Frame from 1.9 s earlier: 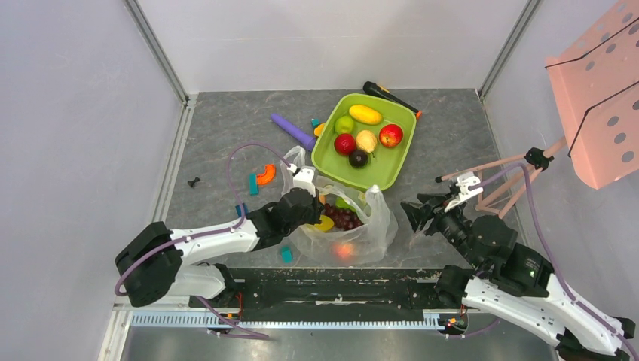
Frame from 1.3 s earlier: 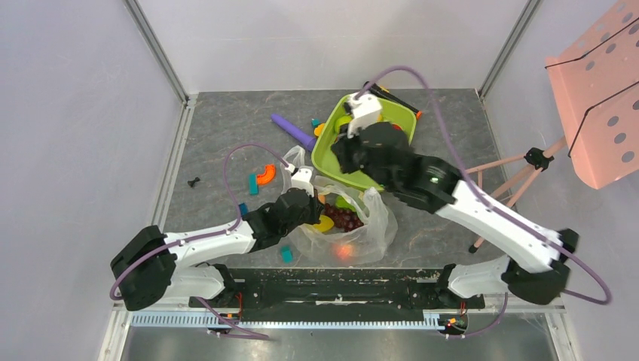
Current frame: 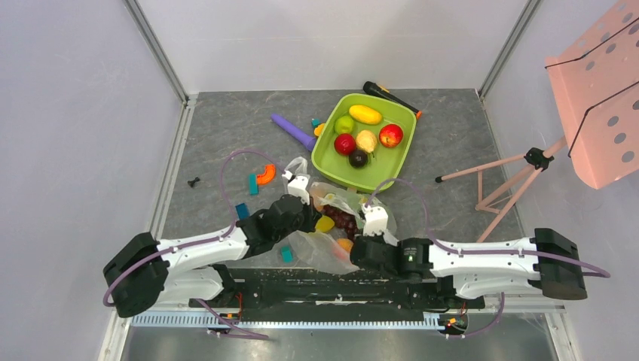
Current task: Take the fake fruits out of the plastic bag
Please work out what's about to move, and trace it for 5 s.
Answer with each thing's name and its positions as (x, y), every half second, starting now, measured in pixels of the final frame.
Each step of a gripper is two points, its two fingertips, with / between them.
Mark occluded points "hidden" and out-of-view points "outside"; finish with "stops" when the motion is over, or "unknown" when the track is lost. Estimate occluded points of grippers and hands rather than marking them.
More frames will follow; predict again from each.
clear plastic bag: (339, 223) (344, 232) stops
small orange peach: (342, 248) (342, 249) (343, 249) (343, 249) hidden hidden (320, 217) hidden hidden (377, 178) (380, 175)
dark red grape bunch: (342, 220) (351, 234) hidden hidden hidden hidden hidden (352, 234) stops
robot's left gripper: (320, 213)/(320, 213) (310, 234)/(310, 234) (307, 241)/(307, 241) stops
robot's right gripper: (358, 251)/(358, 251) (362, 264)/(363, 264) (351, 260)/(364, 257) (334, 248)/(358, 244) (336, 250)/(357, 247) (335, 246)/(353, 241) (313, 230)/(330, 222) (347, 166)/(366, 164) (363, 175)/(381, 172) (366, 177)/(387, 173) (363, 162)/(390, 155)

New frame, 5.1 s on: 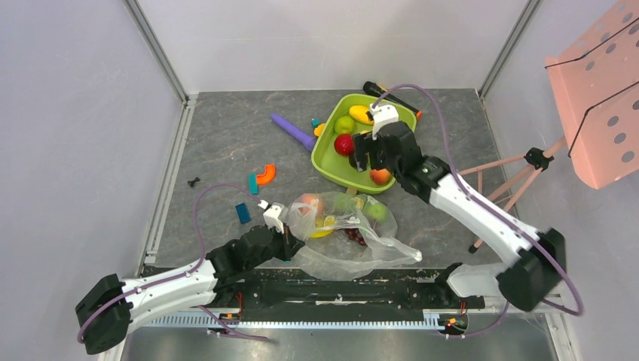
yellow starfruit: (321, 228) (321, 228) (320, 229) (319, 229) hidden hidden hidden (315, 228) (319, 213) (324, 198) (342, 151)
robot's right gripper: (356, 155)/(383, 147) (327, 224)/(339, 202) (331, 251)/(334, 243) (331, 243)/(338, 228) (322, 240)/(328, 216) (315, 237)/(319, 212) (317, 229)/(320, 213) (327, 238)/(329, 222) (332, 244)/(335, 226) (326, 218)/(333, 202) (342, 163)/(357, 154)

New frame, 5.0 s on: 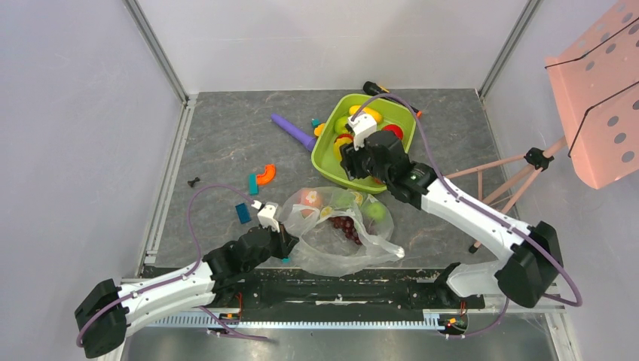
yellow starfruit: (342, 149) hidden (385, 153) (386, 155) hidden (386, 156) stops
robot's left gripper: (298, 238)/(298, 238) (298, 238)/(298, 238) (298, 238)/(298, 238) (298, 238)/(298, 238) (298, 238)/(298, 238) (296, 224)/(298, 225) (291, 207)/(292, 208) (310, 212)/(311, 212) (317, 216)/(317, 216) (318, 222)/(318, 222) (324, 228)/(324, 228)
robot's right gripper: (344, 162)/(358, 153) (373, 149)/(388, 146) (379, 153)/(393, 149) (377, 155)/(398, 149) (373, 137)/(394, 131) (343, 195)/(358, 181) (338, 237)/(343, 226) (335, 228)/(338, 222) (328, 241)/(329, 239) (343, 220)/(344, 219) (334, 214)/(343, 204)

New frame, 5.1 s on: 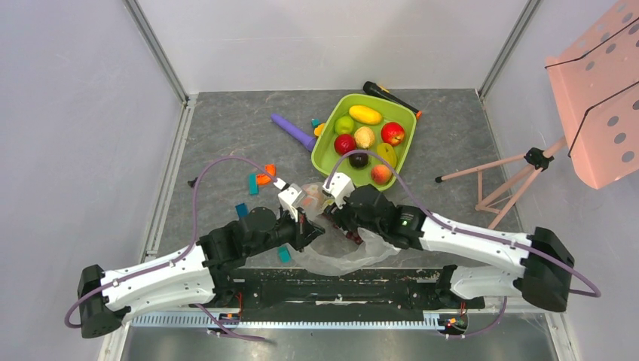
round green apple: hidden hidden hidden hidden (375, 210) (376, 210) (375, 213) (375, 220) (374, 227) (373, 236) (371, 237)
robot's left gripper: (325, 229)/(325, 229) (331, 220)/(331, 220) (338, 211)/(340, 214) (337, 210)/(339, 212) (349, 224)/(351, 226) (362, 234)/(363, 235) (357, 233)/(357, 233) (326, 229)/(326, 230) (295, 227)/(295, 227) (300, 207)/(305, 209) (303, 216)/(322, 224)
robot's right gripper: (332, 215)/(343, 202) (340, 218)/(356, 189) (349, 214)/(363, 189) (345, 200)/(345, 199) (339, 191)/(339, 191) (351, 189)/(351, 189) (357, 189)/(357, 189) (361, 193)/(361, 193) (360, 201)/(360, 201) (350, 217)/(359, 203) (349, 194)/(369, 175)

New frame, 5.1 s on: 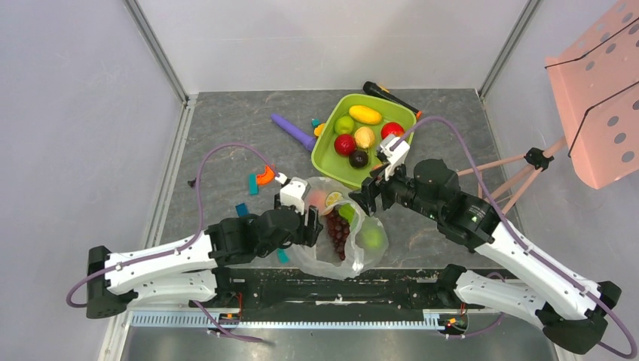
clear plastic bag: (335, 228) (334, 228) (334, 228) (334, 228) (342, 233) (336, 234) (327, 234) (323, 233) (319, 231) (318, 226) (319, 225)
large red-orange peach: (318, 200) (318, 200) (318, 200) (319, 200) (322, 206) (314, 211) (301, 210) (296, 207) stops
dark red grape bunch: (337, 232) (337, 232) (337, 232) (338, 234) (344, 240) (332, 234) (328, 235) stops
robot's left gripper: (302, 217)/(322, 225) (304, 229)/(326, 235) (299, 234)/(325, 238) (312, 235)/(316, 235) (320, 207)/(320, 207) (307, 210)/(307, 210) (292, 224)/(292, 224) (284, 230)/(284, 230) (281, 237)/(281, 237) (275, 229)/(282, 228) (255, 191)/(275, 187)
robot's right gripper: (349, 193)/(369, 173) (348, 192)/(367, 172) (346, 193)/(365, 173) (339, 202)/(354, 182) (335, 214)/(349, 199) (328, 240)/(333, 234) (322, 236)/(331, 230) (307, 234)/(330, 218) (297, 223)/(322, 207) (292, 215)/(316, 201) (298, 216)/(321, 204)

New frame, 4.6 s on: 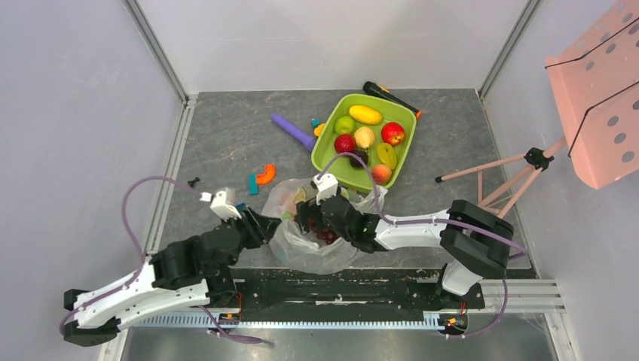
large red-orange peach: (298, 205) (298, 205) (299, 205) (299, 205) (302, 207) (305, 211) (307, 213) (309, 214) (323, 210) (329, 180) (337, 142)
robot's left gripper: (270, 221)/(280, 219) (257, 187)/(279, 182) (265, 176)/(284, 164) (276, 192)/(295, 181) (294, 192)/(294, 192) (300, 196)/(300, 196) (302, 198)/(302, 198) stops
robot's right gripper: (296, 215)/(320, 202) (299, 217)/(322, 204) (301, 219)/(323, 206) (300, 220)/(321, 205) (296, 221)/(317, 205) (289, 222)/(310, 206) (291, 221)/(306, 209) (300, 223)/(315, 209) (320, 223)/(335, 208) (321, 187)/(339, 173) (329, 147)/(349, 139)

